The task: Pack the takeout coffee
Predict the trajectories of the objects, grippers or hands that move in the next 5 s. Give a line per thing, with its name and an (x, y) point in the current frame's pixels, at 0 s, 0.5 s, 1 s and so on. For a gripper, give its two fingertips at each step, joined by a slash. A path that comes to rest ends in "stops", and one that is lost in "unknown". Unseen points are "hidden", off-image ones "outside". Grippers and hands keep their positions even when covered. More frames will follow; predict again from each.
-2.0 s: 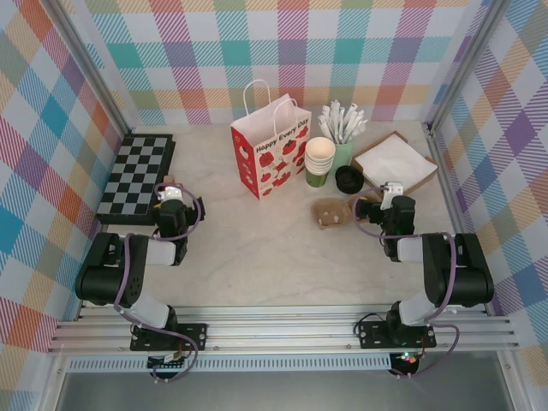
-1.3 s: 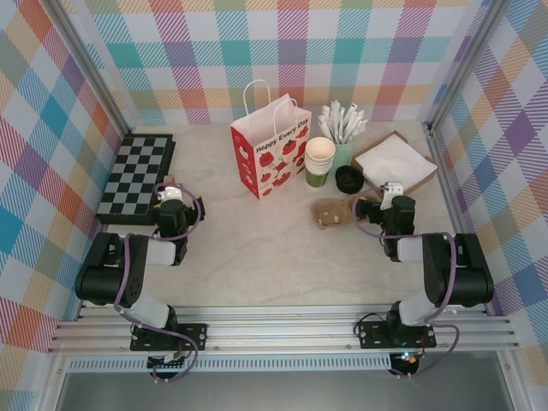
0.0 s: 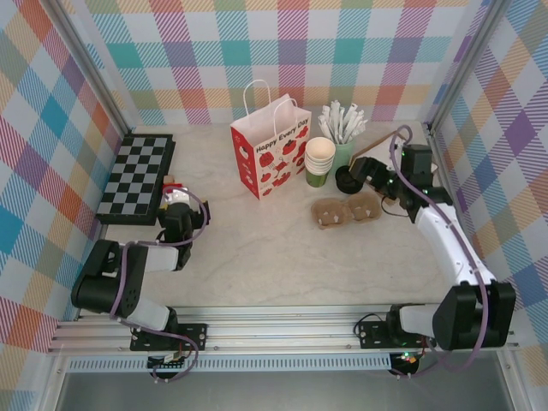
green paper cup: (319, 154) (319, 154) (319, 154) (319, 154) (318, 152) (310, 157) (295, 193) (285, 212) stops
robot's left gripper: (169, 206)/(199, 202) (166, 191)/(195, 179) (179, 202)/(205, 185) (182, 205)/(209, 190) (186, 204)/(213, 190) (186, 201)/(213, 186) (200, 213)/(225, 197) (213, 215)/(238, 200) (216, 218)/(242, 203) stops
robot's right gripper: (354, 167)/(374, 178) (328, 150)/(341, 157) (328, 148)/(337, 153) (330, 150)/(334, 151) (332, 148)/(332, 148) (333, 132)/(333, 132) (310, 197)/(310, 197) (298, 203)/(298, 203) (298, 196)/(319, 200) (348, 190)/(361, 188) (343, 189)/(350, 180)

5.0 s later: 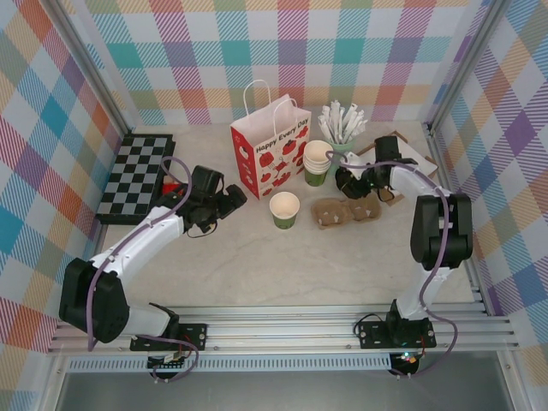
black cup lid: (349, 178) (349, 178) (349, 178) (348, 177) (329, 185) (311, 192) (292, 199) (288, 194) (283, 188) (279, 182) (280, 178)
robot's left gripper: (216, 218)/(241, 200) (216, 217)/(240, 199) (216, 219)/(240, 200) (214, 215)/(240, 199) (238, 185)/(266, 183) (255, 187)/(281, 195) (261, 189)/(284, 198) (268, 189)/(282, 197) (274, 193)/(275, 193) (264, 182)/(264, 182) (267, 177)/(267, 177)
robot's right gripper: (343, 189)/(350, 180) (341, 189)/(345, 179) (341, 187)/(342, 184) (344, 181)/(345, 179) (325, 203)/(325, 202) (307, 220)/(306, 218) (295, 215)/(294, 213) (295, 216)/(294, 214) (292, 216)/(291, 214) (291, 179)/(314, 170) (291, 178)/(308, 192)

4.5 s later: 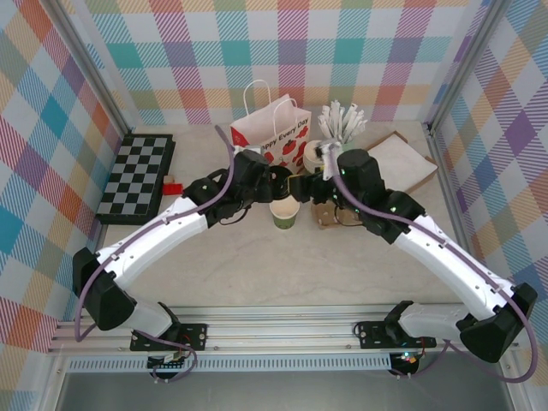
black cup lid: (279, 182) (280, 178) (281, 174) (285, 165) (285, 158) (271, 175) (267, 181) (262, 185) (258, 187) (253, 187) (248, 187)
robot's left gripper: (264, 182)/(264, 182) (267, 177)/(267, 177) (267, 177)/(267, 177) (266, 177)/(268, 176) (218, 175)/(248, 165) (207, 169)/(232, 159) (237, 187)/(249, 181) (245, 191)/(251, 187) (247, 191)/(251, 189) (251, 187)/(251, 186) (234, 188)/(235, 188)
robot's right gripper: (292, 179)/(315, 171) (290, 177)/(308, 192) (286, 178)/(297, 186) (289, 178)/(291, 179) (299, 153)/(301, 151) (277, 165)/(277, 162) (271, 175)/(271, 174) (266, 179)/(266, 178) (261, 181)/(261, 179) (260, 177)/(260, 176) (270, 191)/(270, 147)

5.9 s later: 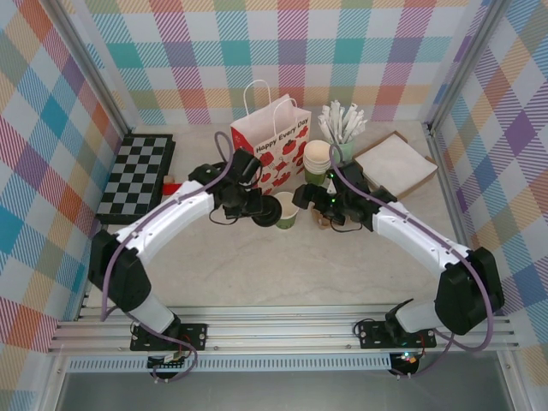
green paper cup: (284, 210) (284, 210) (284, 210) (284, 210) (283, 210) (284, 210) (284, 212) (280, 222) stops
black cup lid: (266, 211) (272, 207) (278, 204) (281, 203) (282, 203) (283, 204) (283, 206) (280, 216) stops
robot's left gripper: (255, 211)/(255, 211) (265, 204)/(265, 204) (269, 201)/(269, 201) (272, 201)/(272, 201) (273, 202)/(273, 202) (274, 203)/(275, 203) (273, 206)/(274, 206) (269, 212)/(269, 212) (272, 215)/(272, 215) stops
robot's right gripper: (297, 200)/(321, 211) (297, 195)/(316, 206) (294, 201)/(311, 211) (295, 202)/(310, 211) (296, 202)/(309, 211) (297, 205)/(307, 212) (297, 207)/(307, 214) (302, 204)/(311, 213) (293, 212)/(299, 218) stops

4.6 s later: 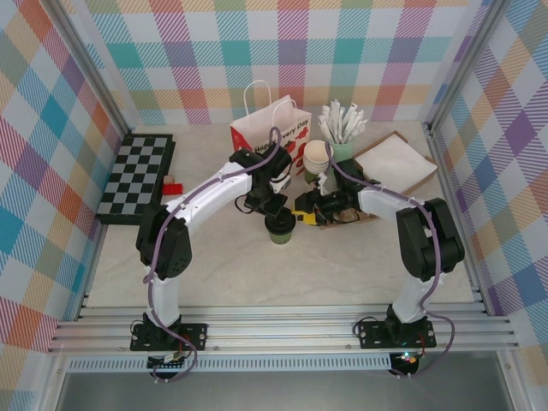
green paper cup: (280, 226) (280, 226) (278, 220) (271, 222) (271, 221) (271, 219) (273, 219) (277, 220) (276, 224) stops
black cup lid: (280, 220) (280, 220) (278, 215) (271, 216) (271, 215) (271, 213) (273, 213) (277, 213) (276, 219) stops
robot's left gripper: (272, 215)/(272, 215) (271, 217)/(271, 217) (268, 213)/(268, 213) (262, 219)/(262, 218) (262, 219)/(262, 219) (262, 221)/(262, 221) (263, 215)/(263, 215) (260, 219)/(261, 219) (265, 218)/(265, 218) (269, 218)/(269, 218) (269, 218)/(271, 219)
robot's right gripper: (291, 212)/(297, 219) (290, 212)/(297, 219) (294, 196)/(310, 211) (285, 220)/(301, 233) (276, 223)/(291, 236) (280, 224)/(293, 240) (293, 212)/(308, 229) (308, 212)/(324, 230) (304, 214)/(321, 230) (284, 211)/(299, 226) (281, 220)/(293, 232)

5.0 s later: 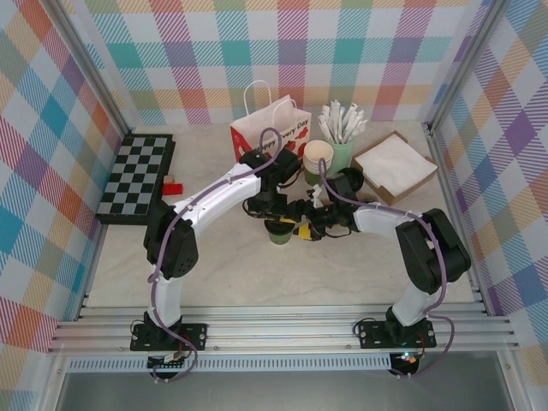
green paper cup: (279, 227) (279, 227) (279, 226) (279, 225) (281, 227) (281, 227) (281, 227) (280, 226) (287, 221) (332, 212) (375, 209)
black cup lid: (279, 221) (279, 221) (279, 221) (279, 220) (281, 221) (281, 221) (281, 221) (280, 220) (287, 217) (334, 208) (378, 205)
robot's left gripper: (269, 218)/(271, 219) (258, 216)/(275, 218) (259, 211)/(286, 211) (226, 212)/(257, 204) (199, 241)/(227, 227) (213, 247)/(240, 233) (227, 238)/(254, 225) (227, 239)/(254, 227) (227, 237)/(254, 224) (225, 232)/(252, 219) (301, 222)/(321, 220)
robot's right gripper: (281, 220)/(293, 233) (281, 219)/(294, 230) (279, 219)/(293, 229) (279, 219)/(294, 230) (278, 217)/(300, 229) (274, 217)/(298, 225) (268, 219)/(295, 223) (270, 221)/(292, 223) (274, 221)/(295, 223) (313, 204)/(334, 209) (376, 198)/(395, 210)

